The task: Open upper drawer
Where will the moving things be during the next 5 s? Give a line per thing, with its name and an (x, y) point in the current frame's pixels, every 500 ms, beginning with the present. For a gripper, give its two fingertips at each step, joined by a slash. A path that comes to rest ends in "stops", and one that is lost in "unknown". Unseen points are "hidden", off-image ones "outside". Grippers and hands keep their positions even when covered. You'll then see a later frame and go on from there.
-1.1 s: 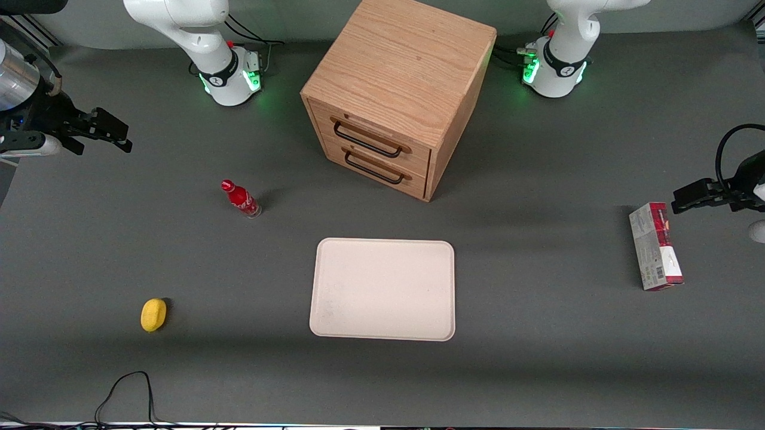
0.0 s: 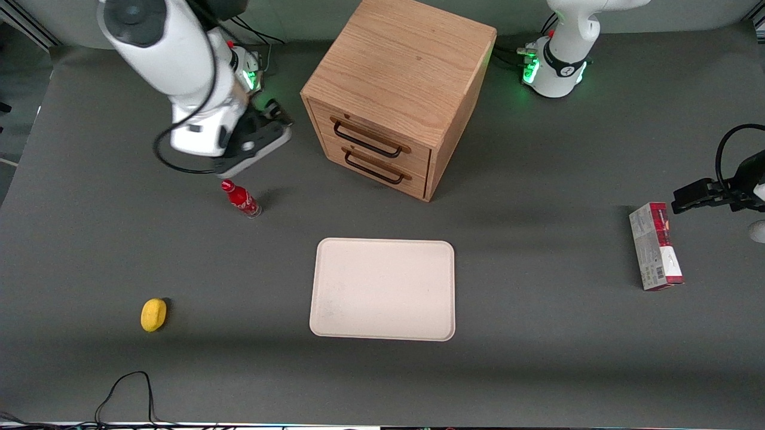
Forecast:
upper wooden drawer with black handle: (394, 92) (394, 92) (394, 92) (392, 96) (388, 104) (373, 130) (353, 165) (344, 181) stops
gripper: (247, 164)/(285, 139) (319, 157)/(340, 121) (347, 167)/(364, 133) (351, 172)/(367, 139) (342, 187)/(359, 154) (324, 220)/(344, 188) (293, 264)/(315, 231) (280, 279)/(304, 246) (227, 275)/(264, 245) (142, 198)/(187, 187) (106, 154)/(150, 149)

